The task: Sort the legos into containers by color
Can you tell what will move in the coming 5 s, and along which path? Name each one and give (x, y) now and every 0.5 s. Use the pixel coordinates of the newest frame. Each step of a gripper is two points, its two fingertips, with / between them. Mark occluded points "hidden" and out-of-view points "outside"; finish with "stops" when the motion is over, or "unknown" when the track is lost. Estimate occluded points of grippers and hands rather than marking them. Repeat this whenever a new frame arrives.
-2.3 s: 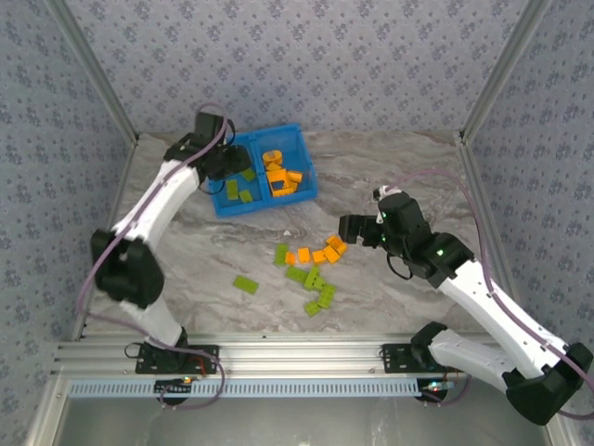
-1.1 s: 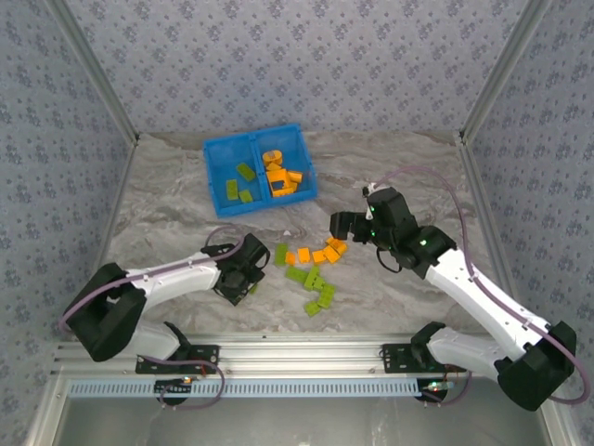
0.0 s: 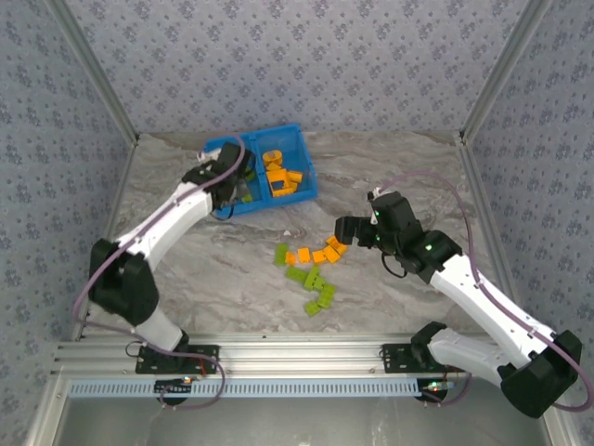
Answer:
long green lego brick: (281, 254) (281, 254) (281, 254) (281, 254) hidden hidden hidden hidden (271, 237) (270, 238) hidden
small orange lego brick: (290, 258) (290, 258) (290, 258) (290, 258) hidden hidden hidden hidden (282, 245) stops
robot's left gripper: (224, 192)/(233, 188) (226, 163)/(234, 159) (227, 174)/(242, 166) (257, 183)/(276, 179) (262, 263)/(279, 265) (271, 260)/(288, 263) (263, 250)/(286, 252) (250, 235)/(280, 230) (258, 240)/(276, 231) (258, 236)/(266, 233) (218, 170)/(226, 167)
robot's right gripper: (341, 225)/(375, 226) (349, 228)/(383, 230) (352, 230)/(386, 232) (349, 228)/(383, 230) stops

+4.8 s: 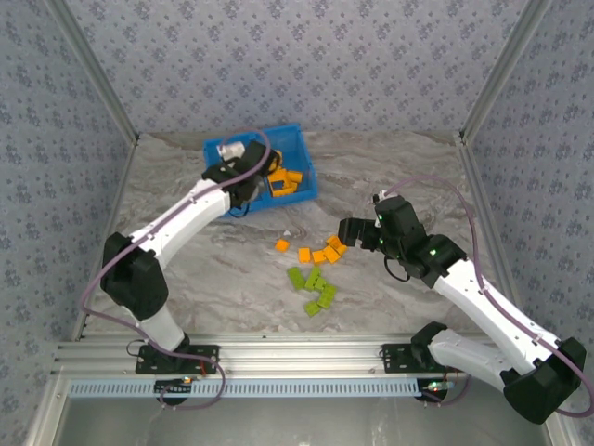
small orange lego brick: (282, 245) (282, 245) (282, 245) hidden hidden hidden hidden (279, 185) stops
long orange lego brick: (337, 244) hidden hidden (337, 244) (337, 244) (337, 244) (337, 244) (337, 244) (337, 244) (336, 240) (332, 216)
robot's left gripper: (236, 185)/(245, 182) (225, 172)/(237, 169) (222, 171)/(240, 166) (196, 207)/(230, 201) (186, 244)/(220, 237) (193, 238)/(226, 231) (211, 236)/(241, 231) (212, 241)/(241, 235) (215, 240)/(244, 234) stops
robot's right gripper: (345, 226)/(379, 229) (348, 229)/(382, 232) (332, 241)/(366, 237) (277, 259)/(299, 237) (278, 251)/(289, 240) (281, 238)/(289, 232) (281, 175)/(290, 172) (279, 170)/(294, 166) (299, 221)/(317, 215) (327, 244)/(348, 238) (333, 240)/(347, 237)

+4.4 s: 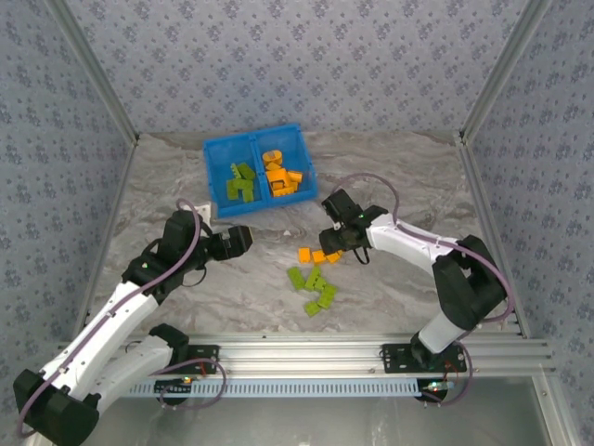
long orange lego brick: (337, 244) (333, 221) (329, 197) (325, 173) hidden hidden hidden (288, 160) stops
robot's left gripper: (218, 239)/(247, 233) (218, 240)/(247, 234) (218, 240)/(247, 235) (218, 236)/(247, 232) (236, 242)/(263, 243) (236, 245)/(264, 247) (239, 248)/(268, 249) (275, 261)/(298, 257) (283, 272)/(302, 268) (282, 284)/(294, 282) (264, 236)/(274, 235)
robot's right gripper: (329, 244)/(350, 238) (328, 240)/(342, 237) (348, 240)/(357, 239) (318, 176)/(329, 175) (274, 138)/(284, 136) (271, 151)/(285, 147) (285, 135)/(305, 131) (340, 198)/(375, 197) (359, 220)/(395, 220) stops

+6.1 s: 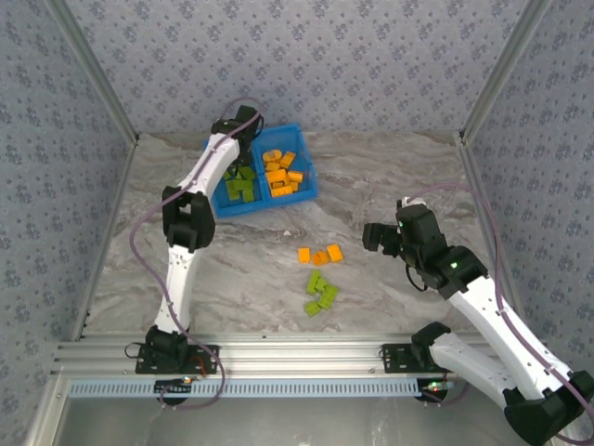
long green lego brick: (313, 281) (313, 281) (313, 281) hidden hidden hidden hidden hidden hidden hidden (239, 164)
robot's left gripper: (219, 163)/(234, 161) (232, 160)/(251, 156) (290, 256)/(310, 263) (304, 284)/(321, 294) (298, 282)/(312, 290) (297, 277)/(303, 280) (289, 259)/(293, 261) (243, 161)/(246, 161) (244, 165)/(252, 163) (289, 213)/(305, 217) (305, 268)/(323, 279)
robot's right gripper: (371, 230)/(407, 233) (370, 228)/(406, 232) (360, 226)/(395, 229) (359, 226)/(394, 229) (360, 227)/(394, 231) (359, 227)/(393, 232) (359, 227)/(393, 232) (359, 227)/(393, 232) (366, 230)/(402, 235) (361, 227)/(396, 233) (361, 227)/(395, 233)

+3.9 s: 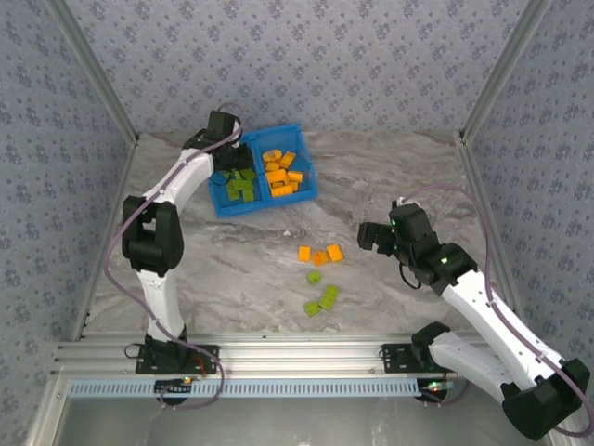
small green lego brick: (314, 277) hidden hidden hidden hidden hidden hidden (241, 177) hidden (241, 177) (241, 177)
robot's left gripper: (243, 162)/(249, 161) (277, 195)/(292, 198) (305, 266)/(323, 276) (309, 277)/(318, 284) (308, 261)/(314, 265) (243, 176)/(250, 176) (237, 168)/(243, 167) (231, 171)/(245, 169) (232, 175)/(258, 178) (218, 224)/(249, 239) (217, 224)/(248, 240)
robot's right gripper: (366, 230)/(401, 235) (363, 228)/(397, 233) (361, 227)/(395, 233) (362, 226)/(397, 232) (362, 226)/(397, 232) (355, 228)/(388, 232) (330, 247)/(359, 237) (333, 244)/(363, 235) (311, 248)/(342, 236) (294, 238)/(316, 235) (300, 250)/(314, 250)

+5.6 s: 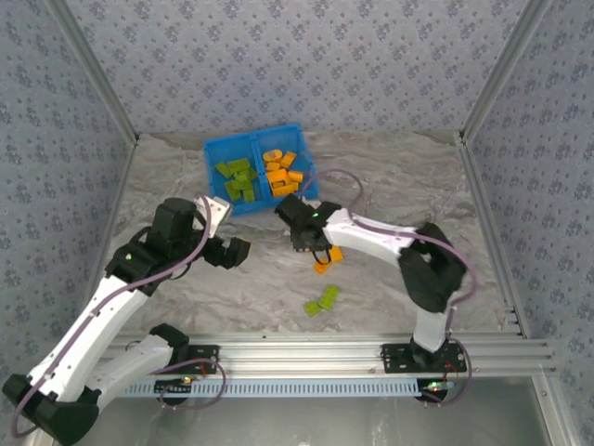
orange lego brick: (334, 253) (334, 253) (334, 253) hidden hidden hidden hidden (330, 189) (310, 189) (289, 189) (281, 189)
robot's left gripper: (215, 226)/(246, 243) (216, 223)/(246, 244) (211, 223)/(241, 241) (217, 225)/(246, 244) (221, 226)/(249, 246) (227, 229)/(253, 249) (224, 228)/(251, 247) (204, 221)/(236, 237) (176, 216)/(215, 228) (167, 218)/(207, 226) (173, 220)/(211, 230)
robot's right gripper: (305, 242)/(313, 241) (290, 155)/(299, 155) (277, 153)/(288, 152) (287, 154)/(308, 151) (332, 241)/(356, 235) (329, 256)/(347, 252) (339, 244)/(349, 242) (318, 178)/(330, 177) (272, 147)/(282, 146) (273, 167)/(287, 166) (284, 144)/(302, 142)

